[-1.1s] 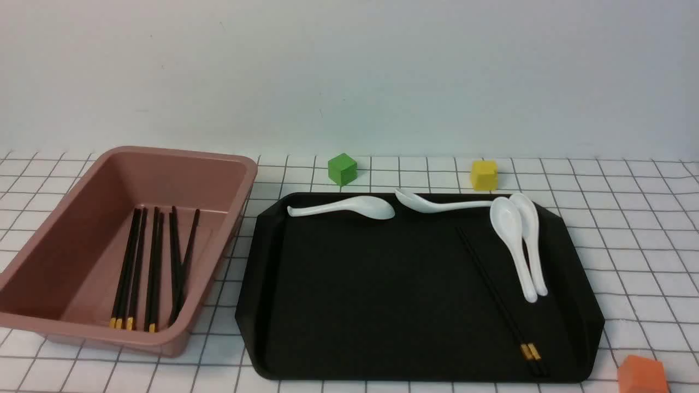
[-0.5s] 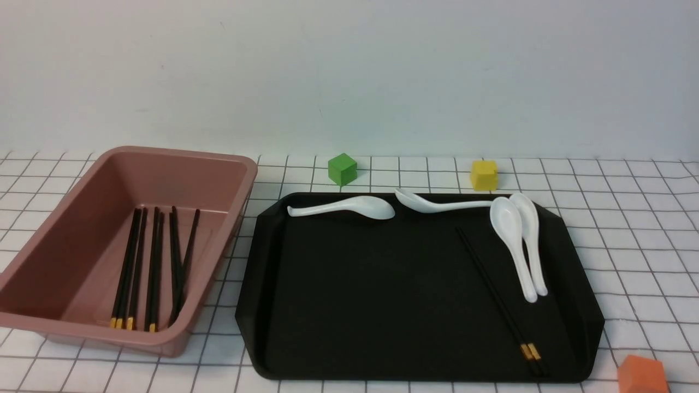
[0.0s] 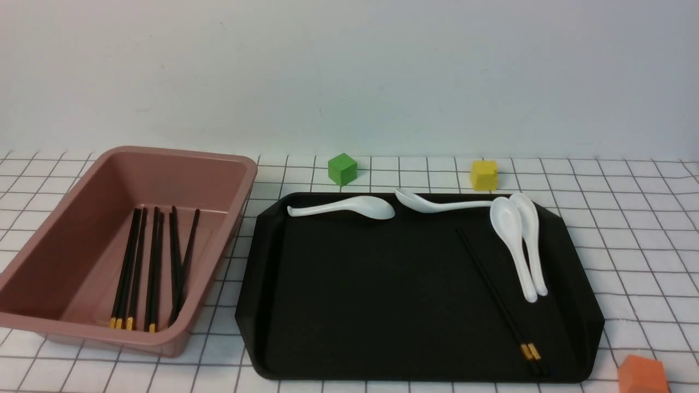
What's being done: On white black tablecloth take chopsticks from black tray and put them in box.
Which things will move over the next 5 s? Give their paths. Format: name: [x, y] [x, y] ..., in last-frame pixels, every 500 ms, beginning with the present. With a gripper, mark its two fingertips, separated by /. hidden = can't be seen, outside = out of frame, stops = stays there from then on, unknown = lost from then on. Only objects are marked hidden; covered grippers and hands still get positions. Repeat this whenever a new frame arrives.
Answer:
pair of black chopsticks with gold bands: [500, 300] [500, 300] [500, 300] [500, 300] [500, 300] [500, 300] [505, 303] [449, 299] [303, 283] [156, 267] [152, 270]
robot's right gripper: outside outside outside outside [643, 392]/[645, 392] [526, 339]/[548, 337] [511, 346]/[535, 342] [511, 328]/[525, 329] [199, 188]/[214, 189] [136, 246]/[158, 244] [257, 170]/[259, 169]

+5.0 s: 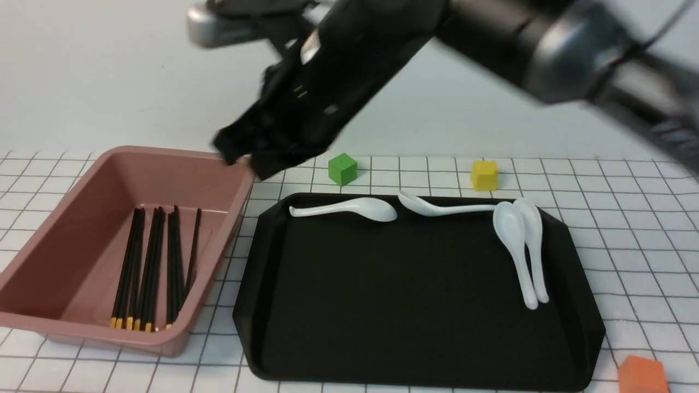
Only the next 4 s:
robot's right gripper: [257, 170]/[259, 169] [513, 169]/[514, 169] [570, 311]/[571, 309] [579, 363]/[580, 361] [625, 359]/[628, 356] outside outside stops

